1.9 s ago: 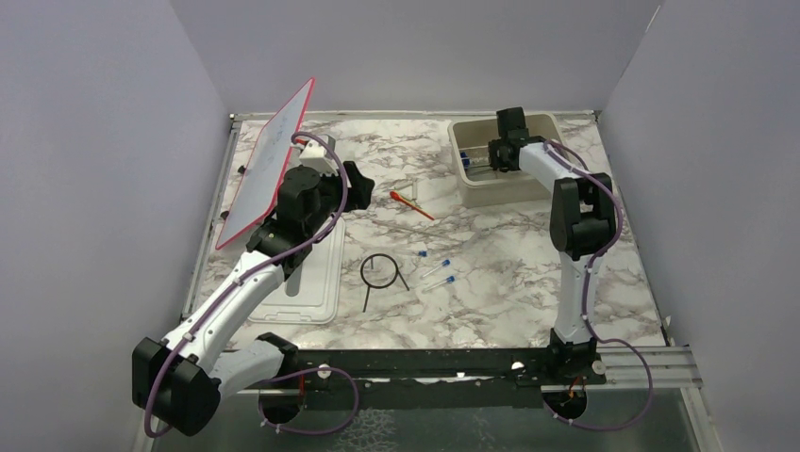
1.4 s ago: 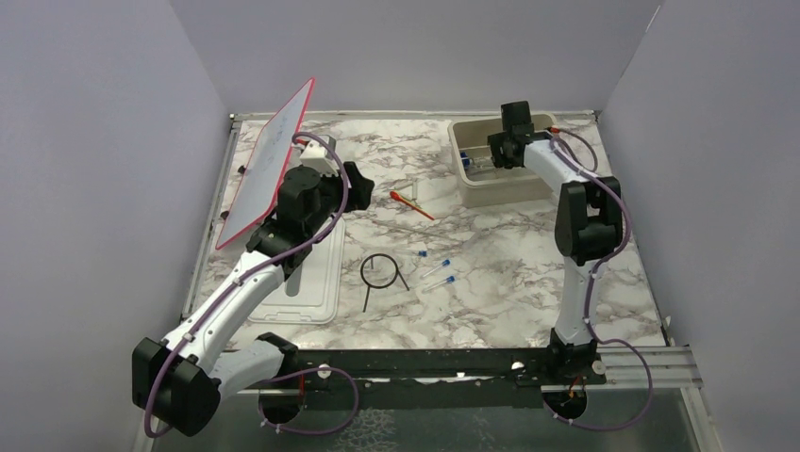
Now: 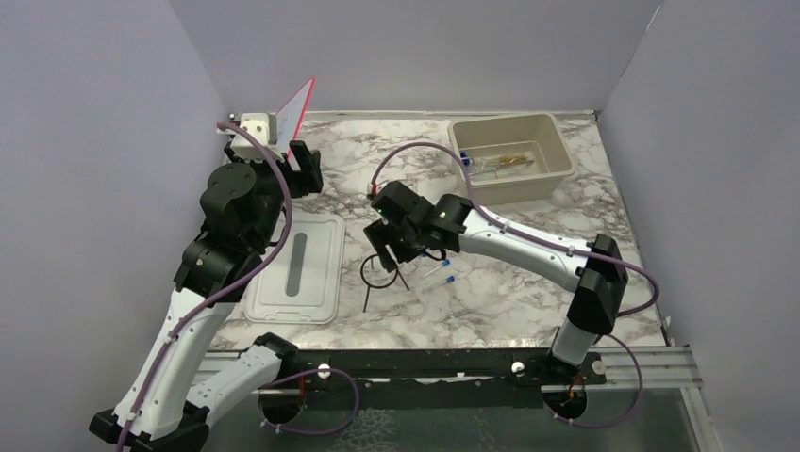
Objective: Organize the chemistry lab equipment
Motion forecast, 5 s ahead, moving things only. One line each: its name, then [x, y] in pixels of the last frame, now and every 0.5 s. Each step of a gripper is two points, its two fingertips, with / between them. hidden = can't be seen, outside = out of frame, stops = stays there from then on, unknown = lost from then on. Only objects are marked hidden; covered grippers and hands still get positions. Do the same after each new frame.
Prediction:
black wire ring tripod: [381, 276] [383, 274] [387, 254] [420, 183] [485, 138] [491, 149] [493, 159] [490, 162] [487, 161] [480, 161] [481, 160]
robot's left gripper: [280, 150]/[317, 150] [278, 153]/[315, 153] [265, 151]/[304, 151] [271, 154]/[308, 153] [325, 173]/[356, 176] [349, 187]/[376, 189] [353, 186]/[380, 188] stops
robot's right gripper: [384, 264]/[407, 249] [394, 267]/[399, 264] [393, 255]/[395, 254] [435, 169]/[437, 169] [511, 130]/[514, 130] [504, 146]/[506, 146] [501, 161]/[503, 160] [497, 167]/[499, 166] stops

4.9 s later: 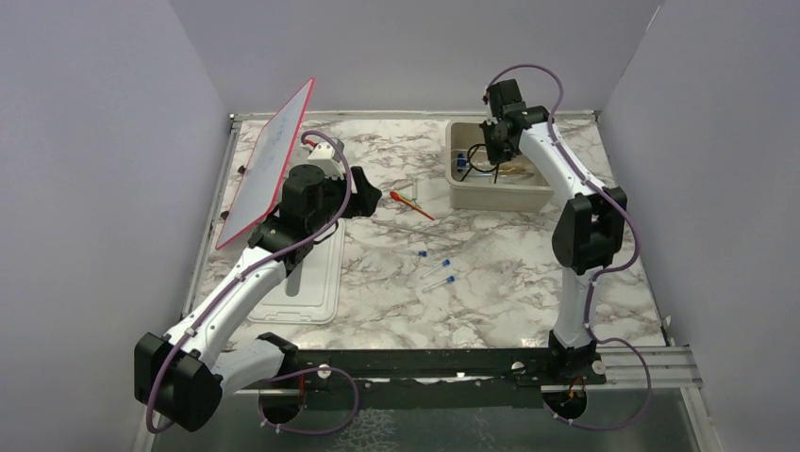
black wire ring tripod: [480, 161] [486, 144] [507, 152] [520, 167] [523, 171] stops
robot's left gripper: [354, 190]/[381, 192] [354, 190]/[381, 192] [354, 190]/[381, 192] [354, 190]/[381, 192] [354, 190]/[381, 192] [354, 192]/[381, 193] [337, 188]/[366, 189] [334, 186]/[364, 187] [335, 187]/[364, 188] [334, 187]/[363, 188] [343, 186]/[371, 191]
robot's right gripper: [493, 162]/[495, 162] [496, 145]/[499, 145] [525, 150]/[527, 151] [536, 171]/[539, 172] [529, 180]/[541, 183] [529, 151]/[548, 155] [432, 166]/[446, 161] [413, 231]/[422, 226] [408, 232]/[416, 225] [401, 230]/[403, 227] [400, 221]/[400, 221]

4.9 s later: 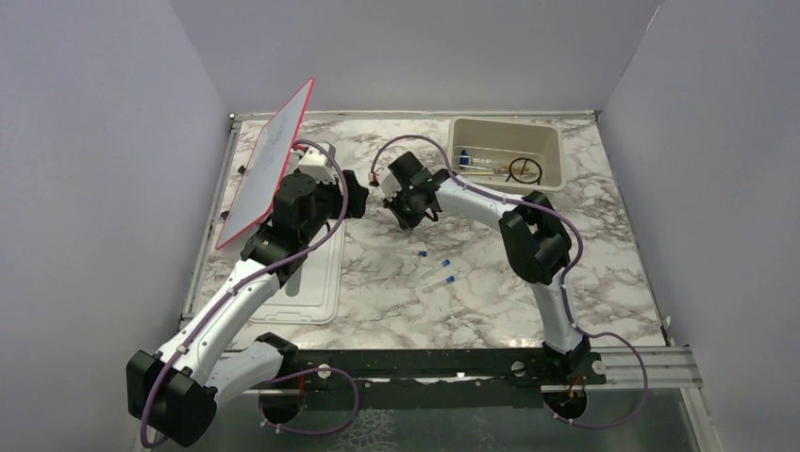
clear glass rod: [409, 228] [401, 160] [480, 120] [487, 140] [489, 145] stops
robot's right gripper: [402, 227]/[402, 227] [400, 156]/[400, 156] [484, 113]/[484, 113] [505, 132]/[505, 132] [505, 143]/[505, 143] [505, 147]/[505, 151] [509, 134]/[513, 147] [451, 121]/[465, 126] [404, 176]/[418, 174] [409, 186]/[419, 185] [413, 189]/[414, 189]

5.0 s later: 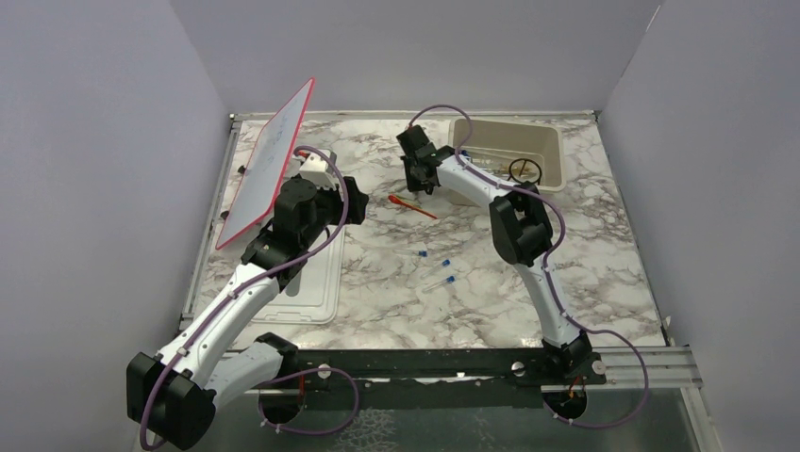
white clay triangle: [408, 192] [414, 155] [436, 124] [461, 153] hidden hidden hidden [479, 164] stops
red-orange spatula spoon: [412, 206] [412, 206] [412, 206] [412, 206] [412, 206] [412, 206] [412, 206] [412, 206] [412, 206] [409, 207] [425, 164]
robot's right gripper: [414, 189]/[414, 189] [411, 150]/[412, 150] [474, 123]/[475, 123] [479, 155]/[480, 155] [474, 175]/[475, 176] [470, 169]/[481, 169] [423, 162]/[441, 156] [398, 205]/[414, 193] [403, 210]/[410, 205] [404, 205]/[404, 205] [410, 163]/[410, 163]

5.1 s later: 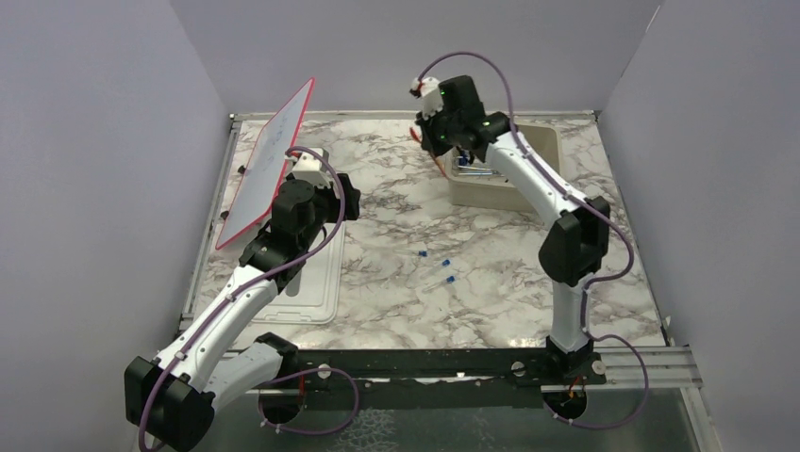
red-orange spatula spoon: [429, 152] [495, 137] [501, 145] [501, 155] [498, 166] [496, 175] stops
robot's left gripper: [328, 189]/[358, 191] [329, 189]/[359, 191] [330, 190]/[360, 191] [331, 190]/[360, 192] [332, 192]/[361, 193] [342, 195]/[370, 199] [381, 218]/[405, 229] [410, 257]/[428, 268] [426, 271]/[436, 279] stops
robot's right gripper: [424, 146]/[424, 146] [491, 129]/[491, 129] [508, 143]/[508, 143] [508, 145]/[509, 146] [502, 145]/[503, 149] [504, 131]/[507, 136] [489, 164]/[495, 166] [493, 228]/[500, 230] [493, 245]/[498, 249] [491, 247]/[497, 251] [471, 255]/[483, 261]

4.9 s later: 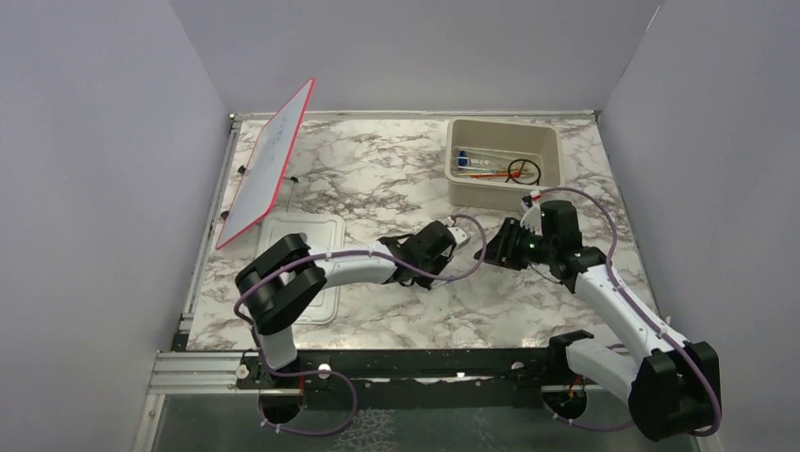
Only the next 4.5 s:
robot's left gripper: [431, 275]/[433, 277] [438, 266]/[440, 268] [444, 265]/[446, 267] [444, 266]/[446, 269] [415, 240]/[437, 252] [385, 231]/[412, 240] [374, 232]/[402, 241] stops
robot's right gripper: [476, 254]/[484, 258] [462, 250]/[473, 257] [452, 249]/[460, 254] [454, 250]/[456, 251] [479, 211]/[482, 211] [485, 218]/[489, 218] [480, 228]/[483, 228] [475, 233]/[478, 233] [473, 238]/[476, 238] [468, 239]/[473, 239]

